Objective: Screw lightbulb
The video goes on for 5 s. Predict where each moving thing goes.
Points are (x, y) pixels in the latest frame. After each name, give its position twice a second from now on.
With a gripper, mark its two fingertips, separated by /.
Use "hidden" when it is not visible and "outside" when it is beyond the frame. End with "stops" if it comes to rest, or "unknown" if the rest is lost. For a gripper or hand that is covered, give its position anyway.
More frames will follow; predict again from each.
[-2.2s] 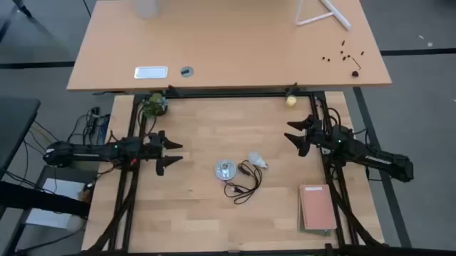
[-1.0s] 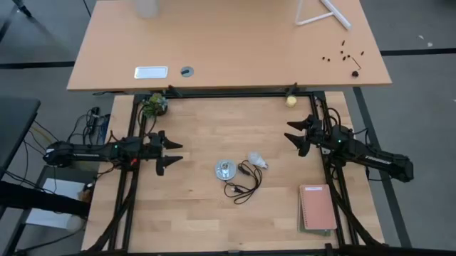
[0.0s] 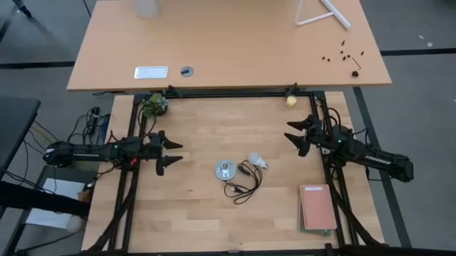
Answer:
robot's left gripper: (183, 147)/(183, 158) (183, 147)/(183, 158) (183, 147)/(183, 158) (183, 147)/(183, 158) (182, 142)/(183, 153) (181, 138)/(181, 149) (180, 136)/(179, 147) (175, 124)/(178, 132) (177, 127)/(180, 135) (188, 130)/(192, 141) (198, 139)/(202, 150)
robot's right gripper: (284, 133)/(287, 123) (284, 133)/(287, 123) (284, 133)/(287, 123) (284, 133)/(287, 123) (284, 133)/(287, 123) (285, 132)/(288, 122) (285, 138)/(285, 127) (279, 135)/(281, 123) (272, 135)/(274, 123) (261, 137)/(264, 123) (256, 150)/(258, 137)

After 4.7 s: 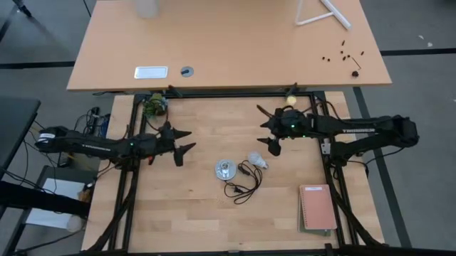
white light bulb: (257, 160) (257, 160) (257, 160) (257, 159) (258, 150) (257, 137) hidden (273, 111) (274, 114) (275, 118) hidden
robot's left gripper: (192, 134)/(196, 144) (201, 141)/(204, 151) (201, 138)/(205, 148) (200, 134)/(204, 144) stops
robot's right gripper: (257, 140)/(260, 127) (260, 157)/(261, 143) (268, 170)/(272, 157) (265, 171)/(268, 158) (263, 151)/(266, 138) (261, 138)/(265, 125) (255, 133)/(260, 122) (254, 137)/(258, 126) (269, 115)/(272, 103) (281, 109)/(289, 98) (276, 125)/(283, 114)

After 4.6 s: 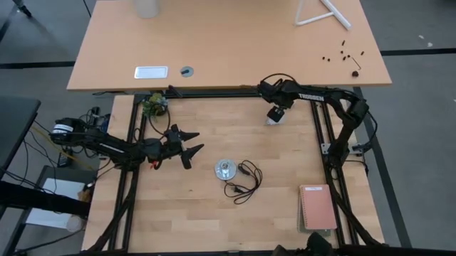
white light bulb: (275, 119) hidden hidden hidden hidden (262, 133) (259, 136) (256, 139) (250, 144) (243, 149) (242, 151)
robot's left gripper: (200, 134)/(204, 144) (200, 134)/(204, 145) (201, 135)/(205, 146) (201, 136)/(205, 146) (201, 136)/(205, 147) (201, 135)/(205, 147) (201, 136)/(205, 147) (201, 137)/(205, 148) (218, 143)/(220, 156) (232, 149)/(235, 163) (232, 149)/(235, 162)
robot's right gripper: (282, 111)/(289, 101) (276, 125)/(281, 114) (250, 126)/(259, 117) (251, 132)/(262, 125) (253, 136)/(263, 129) (256, 135)/(267, 129) (254, 133)/(265, 127) (249, 141)/(257, 133) (246, 149)/(249, 137) (240, 156)/(243, 144) (235, 157)/(238, 146)

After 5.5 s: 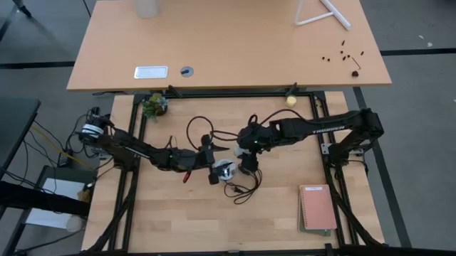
round silver lamp socket base: (225, 169) (225, 169) (225, 169) (226, 167) (229, 161) (236, 158) (243, 155) (244, 157) stops
black power cord: (244, 182) (244, 182) (244, 182) (244, 182) (244, 181) (247, 178) (252, 176) (252, 177) stops
robot's left gripper: (229, 149)/(232, 162) (217, 159)/(220, 171) (217, 164)/(221, 176) (226, 159)/(230, 169) (229, 156)/(232, 163) (235, 151)/(237, 159) (242, 149)/(244, 158) (243, 150)/(245, 158) (245, 153)/(246, 161) stops
robot's right gripper: (238, 157)/(241, 144) (241, 158)/(241, 145) (242, 158)/(242, 144) (240, 156)/(240, 142) (241, 160)/(240, 146) (239, 157)/(238, 144) (245, 154)/(245, 141) (248, 158)/(248, 145) (249, 161)/(245, 149) (250, 162)/(245, 150) (244, 161)/(247, 149)

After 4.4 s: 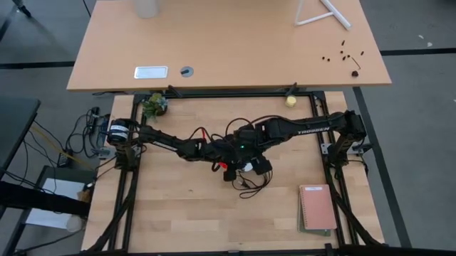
robot's right gripper: (250, 163)/(245, 150) (245, 161)/(247, 149) (243, 163)/(248, 151) (246, 160)/(246, 148) (244, 161)/(244, 147) (242, 161)/(242, 146) (246, 165)/(240, 150) (252, 164)/(241, 153) (249, 161)/(241, 150) (245, 160)/(241, 148) (241, 157)/(243, 144)

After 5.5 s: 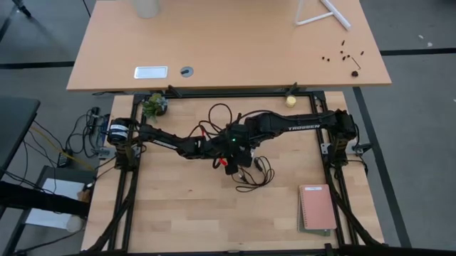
round silver lamp socket base: (245, 152) (242, 153) (239, 153) (234, 151) (228, 151) stops
black power cord: (254, 174) (254, 174) (252, 173) (248, 172) (244, 170) (241, 168) stops
robot's left gripper: (244, 147)/(246, 156) (243, 149)/(245, 158) (238, 149)/(239, 158) (233, 148)/(235, 157) (226, 145)/(229, 153) (225, 141)/(230, 154) (223, 139)/(228, 153) (222, 135)/(228, 149) (216, 133)/(222, 147) stops
robot's right gripper: (239, 153)/(242, 139) (237, 155)/(239, 138) (234, 154)/(235, 137) (232, 153)/(232, 136) (240, 153)/(242, 137) (242, 174)/(243, 157) (236, 171)/(241, 156) (238, 171)/(244, 156) (236, 173)/(242, 159) stops

